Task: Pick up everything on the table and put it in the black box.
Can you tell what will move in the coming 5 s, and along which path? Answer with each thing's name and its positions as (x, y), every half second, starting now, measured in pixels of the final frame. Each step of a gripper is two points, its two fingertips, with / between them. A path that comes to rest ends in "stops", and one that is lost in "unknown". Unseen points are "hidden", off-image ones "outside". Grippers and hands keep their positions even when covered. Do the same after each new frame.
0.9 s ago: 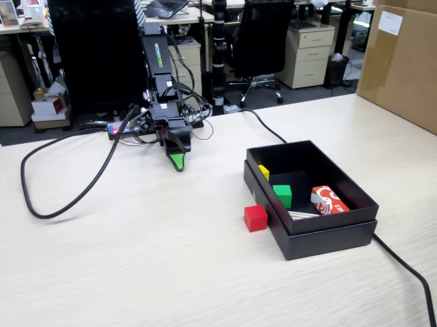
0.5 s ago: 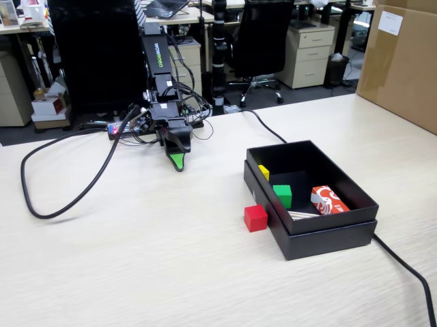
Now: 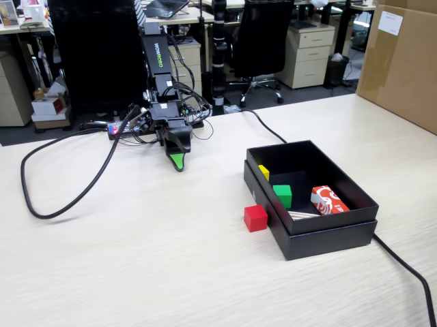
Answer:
red cube: (255, 218) (255, 218) (255, 218) (255, 218) (255, 217) (254, 215) (253, 212) (261, 195) (284, 155) (295, 149) (296, 167)
robot gripper: (180, 170)/(187, 152) (192, 160)/(202, 143) (205, 150)/(216, 134) (223, 169)/(237, 161) (238, 194)/(252, 195) (241, 200)/(253, 205) (244, 206)/(255, 215) (255, 195)/(266, 204) (277, 159)/(292, 162) (273, 138)/(289, 133) (250, 127)/(266, 111)

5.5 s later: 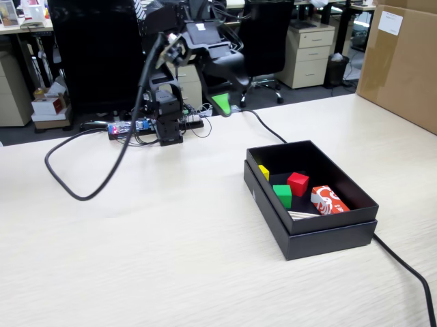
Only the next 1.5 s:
robot gripper: (227, 116)/(244, 89) (180, 149)/(186, 142) (181, 170)/(187, 152) (181, 170)/(187, 152)

